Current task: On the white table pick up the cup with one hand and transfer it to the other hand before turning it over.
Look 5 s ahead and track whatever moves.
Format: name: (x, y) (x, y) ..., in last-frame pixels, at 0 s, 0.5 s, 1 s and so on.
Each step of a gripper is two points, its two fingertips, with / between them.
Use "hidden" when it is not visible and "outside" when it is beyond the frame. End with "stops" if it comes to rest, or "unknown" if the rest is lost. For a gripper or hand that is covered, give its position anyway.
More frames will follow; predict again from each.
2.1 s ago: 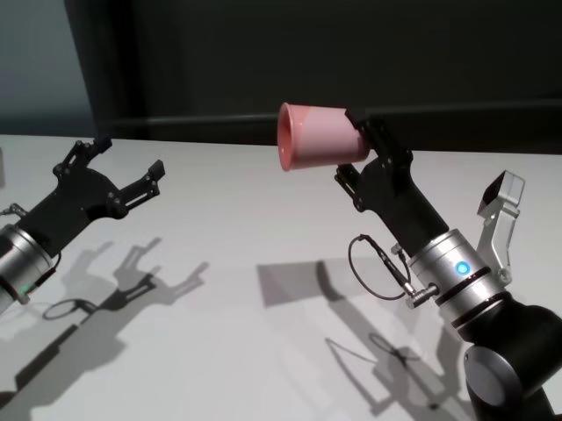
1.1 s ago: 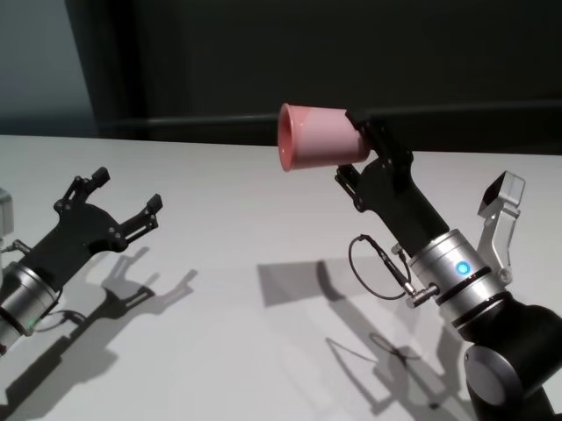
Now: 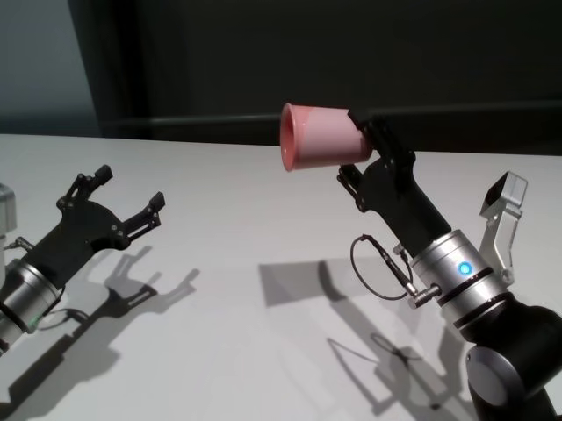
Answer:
pink plastic cup: (324, 137) (328, 140) (331, 143) (354, 140) (377, 137) (400, 134) (391, 141) (383, 148) (371, 158) (356, 169) (341, 181)
robot's right gripper: (351, 112)/(332, 147) (351, 113)/(333, 148) (361, 121)/(345, 155) (388, 124)/(376, 157) (418, 111)/(412, 143) (414, 109)/(418, 137) (398, 115)/(414, 139) (383, 122)/(408, 139) (361, 135)/(393, 143) (341, 150)/(378, 150) (324, 165)/(361, 159)

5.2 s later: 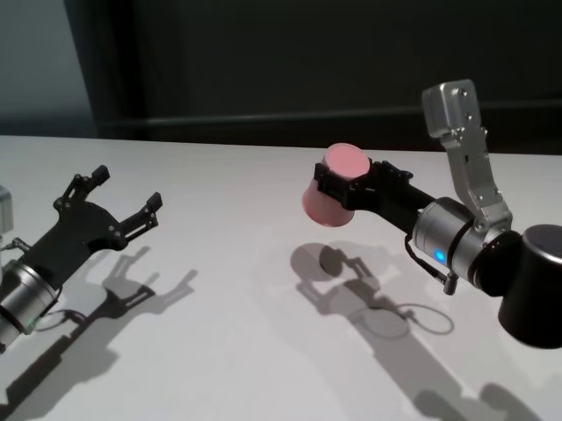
pink plastic cup: (335, 185) (333, 201) (331, 217) (331, 231) (333, 244) (335, 256) (336, 259) stops
robot's right gripper: (318, 170)/(356, 164) (311, 184)/(347, 176) (309, 203)/(345, 195) (311, 221)/(347, 212) (313, 232)/(348, 223) (316, 241)/(351, 232) (317, 247)/(353, 238) (315, 249)/(356, 238) (313, 249)/(359, 237) (312, 240)/(359, 228) (313, 212)/(361, 199)

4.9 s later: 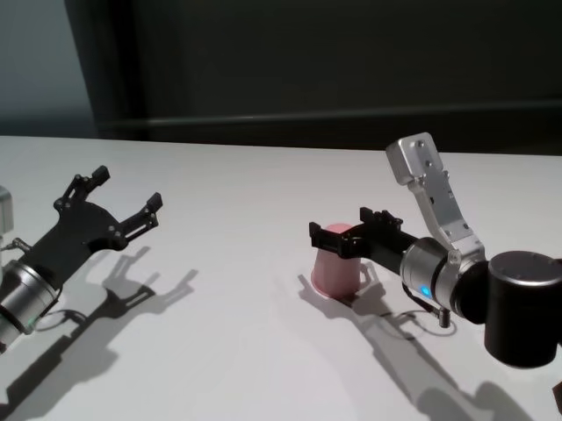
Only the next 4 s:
robot's right gripper: (313, 218)/(360, 206) (319, 183)/(367, 170) (351, 161)/(400, 148) (386, 171)/(436, 162) (408, 195)/(456, 190) (412, 211)/(460, 207) stops

